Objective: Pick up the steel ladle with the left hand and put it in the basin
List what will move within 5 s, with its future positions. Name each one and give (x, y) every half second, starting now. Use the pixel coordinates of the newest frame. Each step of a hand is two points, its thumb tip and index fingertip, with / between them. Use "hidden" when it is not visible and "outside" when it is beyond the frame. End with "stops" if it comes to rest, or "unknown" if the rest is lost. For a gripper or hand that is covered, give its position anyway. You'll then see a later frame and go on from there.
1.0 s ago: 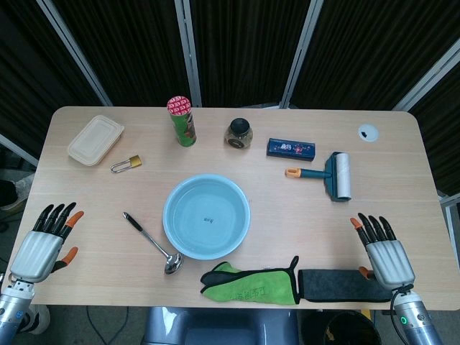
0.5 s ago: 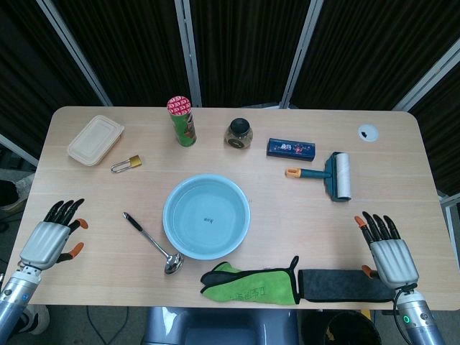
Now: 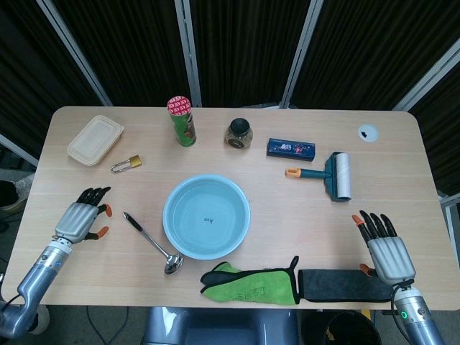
steel ladle with black handle: (155, 244) (155, 244) (154, 245) (154, 245) (154, 246) (154, 248) (151, 254) (148, 259) (152, 260) (157, 240) (163, 215)
left robot hand: (107, 229)/(110, 215) (131, 232)/(134, 222) (141, 236)/(143, 228) (140, 237)/(143, 229) (139, 238)/(141, 232) (137, 240)/(139, 235) (132, 248)/(134, 242) (128, 253)/(130, 247) (132, 252)/(134, 246) (135, 233)/(137, 227) (141, 209)/(143, 203)
right robot hand: (361, 265)/(353, 216) (364, 265)/(357, 215) (367, 264)/(361, 213) (369, 262)/(364, 211) (369, 261)/(364, 211) (368, 262)/(363, 211) (366, 264)/(360, 213) (364, 266)/(357, 216) stops

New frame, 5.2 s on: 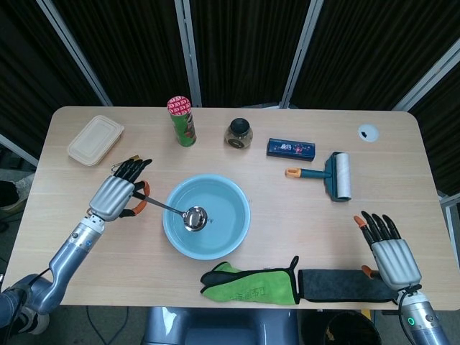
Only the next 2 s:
steel ladle with black handle: (167, 208) (182, 207) (188, 208) (190, 212) (191, 211)
left robot hand: (145, 201)/(147, 196) (162, 201)/(164, 195) (168, 203)/(170, 197) stops

